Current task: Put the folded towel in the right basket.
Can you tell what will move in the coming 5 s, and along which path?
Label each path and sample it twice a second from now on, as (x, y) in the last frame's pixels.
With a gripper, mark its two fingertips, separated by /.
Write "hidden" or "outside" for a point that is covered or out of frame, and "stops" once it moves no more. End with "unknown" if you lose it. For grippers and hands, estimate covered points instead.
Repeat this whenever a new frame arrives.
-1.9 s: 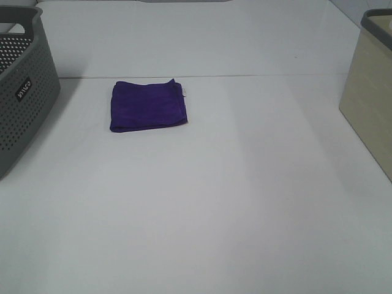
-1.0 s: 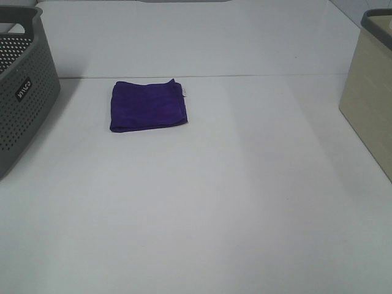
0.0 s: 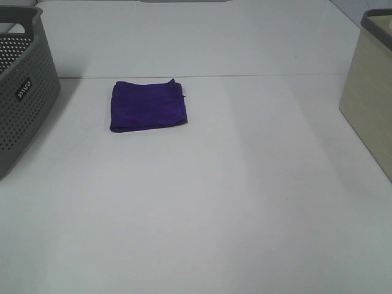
black robot gripper: outside outside outside outside outside outside (222, 45)/(268, 58) (184, 67)/(222, 82) (177, 71)/(210, 89) (175, 84)/(206, 100) (156, 89)/(183, 104)

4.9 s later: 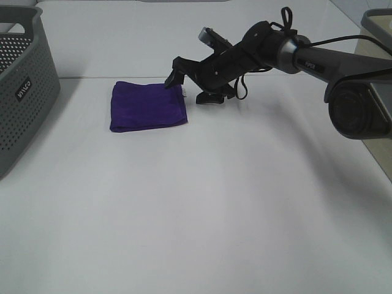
folded purple towel: (148, 106) (120, 110) (109, 113) (141, 98) (193, 26) hidden hidden hidden hidden hidden hidden
black robot gripper: (166, 87)/(197, 102) (130, 94)/(147, 112) (116, 99)/(131, 118) (137, 75)/(146, 82) outside outside outside outside outside outside outside

